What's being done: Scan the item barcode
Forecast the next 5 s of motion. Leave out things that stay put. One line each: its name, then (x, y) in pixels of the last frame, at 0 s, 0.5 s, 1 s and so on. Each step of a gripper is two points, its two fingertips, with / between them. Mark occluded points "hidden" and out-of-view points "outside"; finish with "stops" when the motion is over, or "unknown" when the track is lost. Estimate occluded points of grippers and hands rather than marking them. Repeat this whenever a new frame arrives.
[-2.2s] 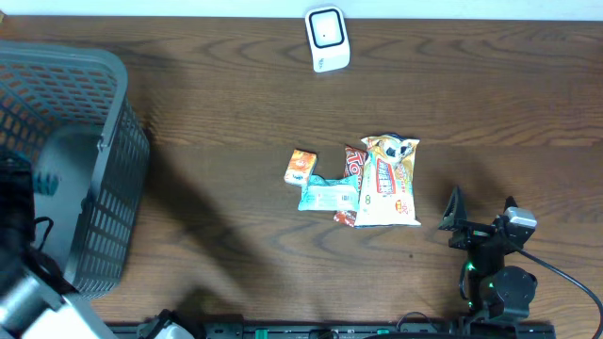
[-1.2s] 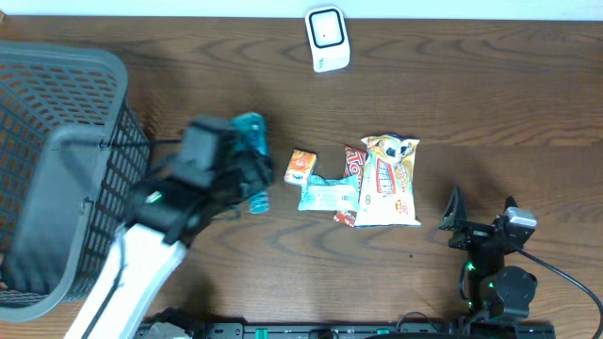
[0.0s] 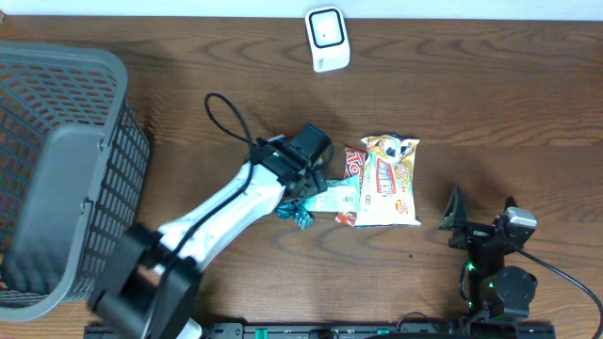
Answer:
robot's left gripper: (270, 194)/(312, 180) (199, 135)/(251, 116) (40, 176)/(92, 130) outside outside outside outside/(22, 334) outside/(22, 334) outside/(32, 324) outside/(31, 336) outside/(30, 337)
robot's right gripper: (457, 187)/(505, 197) (457, 187)/(505, 197) (457, 187)/(505, 197) (457, 187)/(505, 197) (445, 187)/(481, 195) (405, 205)/(426, 205) (399, 210)/(406, 212) (360, 226)/(371, 236) (341, 213)/(355, 229) (297, 203)/(313, 219) (307, 197)/(321, 216)

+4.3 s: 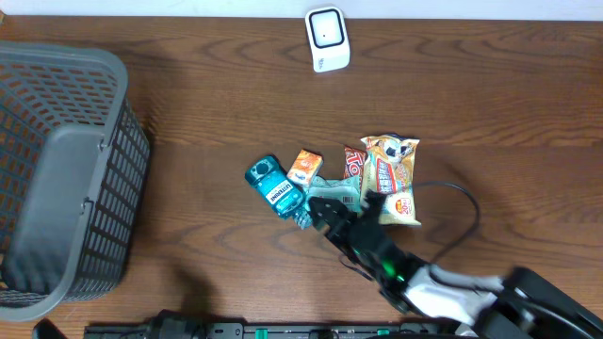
small orange box: (304, 168) (304, 167) (304, 165) (299, 158) (296, 154) (296, 154) (290, 146) (283, 137) stops
light teal wipes packet: (332, 195) (332, 192) (333, 189) (329, 177) (327, 170) (328, 170) (319, 164) (314, 158) stops
robot's left gripper: outside/(40, 317) outside/(30, 337) outside/(30, 337) outside/(30, 337) outside/(35, 334) outside/(35, 334) outside/(39, 329) outside/(39, 329) outside/(40, 328) (5, 257)/(101, 253) (113, 199)/(180, 199)
robot's right gripper: (308, 200)/(325, 217) (299, 202)/(315, 220) (324, 194)/(332, 206) (325, 186)/(325, 186) (315, 195)/(338, 196) (318, 188)/(341, 201) (305, 172)/(326, 188) (313, 180)/(313, 180) (331, 181)/(334, 182) (308, 180)/(351, 175) (303, 202)/(345, 186)

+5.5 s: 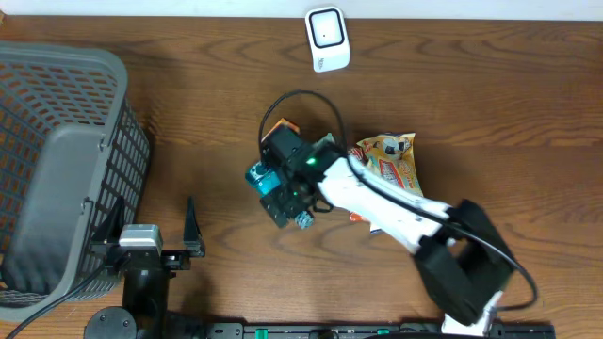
blue Listerine mouthwash bottle: (278, 190) (278, 190) (276, 192) (273, 199) (286, 207) (280, 212) (299, 260) (307, 274) stops
robot's right gripper: (274, 216)/(308, 191) (273, 221)/(303, 193) (276, 212)/(294, 194) (271, 220)/(289, 206) (283, 199)/(292, 195) (280, 196)/(286, 194) (276, 185)/(281, 185) (301, 205)/(318, 203) (305, 215)/(355, 217) (292, 241)/(338, 253) (294, 263)/(336, 278)

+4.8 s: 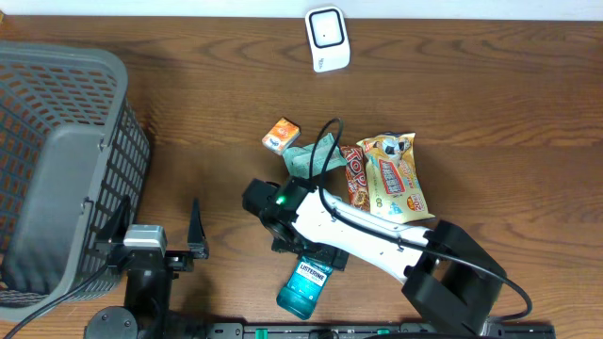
blue Listerine mouthwash bottle: (308, 275) (306, 276) (313, 244) (317, 206) (311, 206) (310, 201) (330, 193) (327, 193) (321, 194) (312, 198) (302, 203)
small orange box: (281, 136) (281, 136) (281, 136) (281, 136) (281, 136) (281, 136) (281, 136) (281, 136) (279, 135) (270, 134) (260, 133)
light teal wipes packet: (314, 157) (314, 157) (314, 157) (314, 157) (314, 157) (314, 157) (314, 157) (314, 157) (310, 158) (283, 161) (257, 165)
robot's right gripper: (296, 248)/(339, 262) (294, 269)/(324, 283) (304, 234)/(329, 242) (296, 203)/(318, 197) (288, 215)/(305, 203) (297, 208)/(307, 196) (311, 192)/(340, 181) (310, 197)/(351, 185) (312, 196)/(352, 186) (339, 195)/(352, 192) (326, 196)/(334, 192)

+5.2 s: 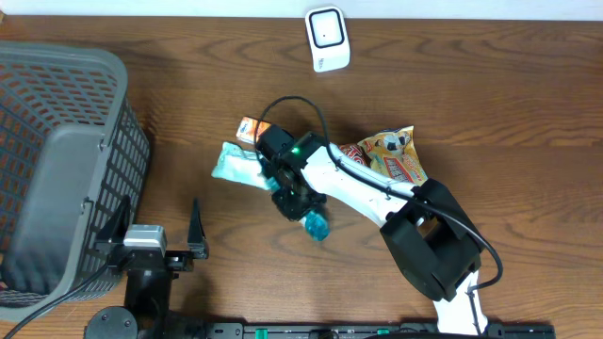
blue Listerine mouthwash bottle: (298, 205) (297, 207) (311, 199) (320, 195) (329, 187) (333, 183) (333, 183) (333, 183) (333, 183) (333, 183) (327, 179)
robot's left gripper: (131, 195)/(194, 198) (129, 194)/(193, 197) (188, 183)/(243, 209) (201, 188)/(249, 211) (206, 192)/(252, 214) stops
robot's right gripper: (293, 215)/(300, 210) (290, 214)/(296, 209) (304, 205)/(311, 201) (316, 199)/(323, 195) (324, 185)/(340, 178) (308, 183)/(346, 164) (320, 187)/(364, 170) (315, 173)/(360, 158) (309, 163)/(348, 147) (310, 175)/(339, 161) (313, 169)/(321, 165)

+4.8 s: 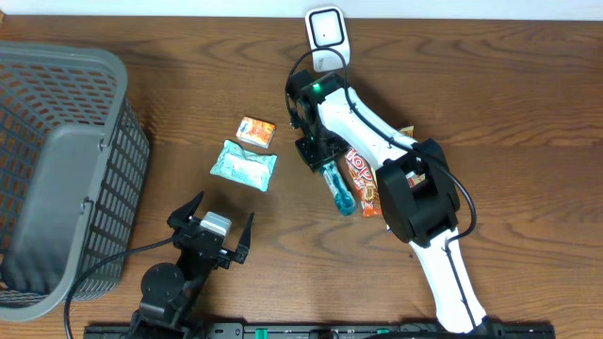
blue Listerine mouthwash bottle: (333, 183) (318, 174) (306, 173) (311, 186) (329, 193) (349, 188) (366, 140) (375, 81) (363, 39) (343, 18) (326, 20)
robot's right gripper: (316, 169)/(327, 163) (300, 165)/(308, 161) (275, 158)/(280, 157) (275, 165)/(280, 163) (303, 200)/(307, 198) (321, 175)/(329, 172) (349, 112)/(360, 108) (369, 40)/(381, 36) (348, 4)/outside outside (306, 9)/(312, 3)

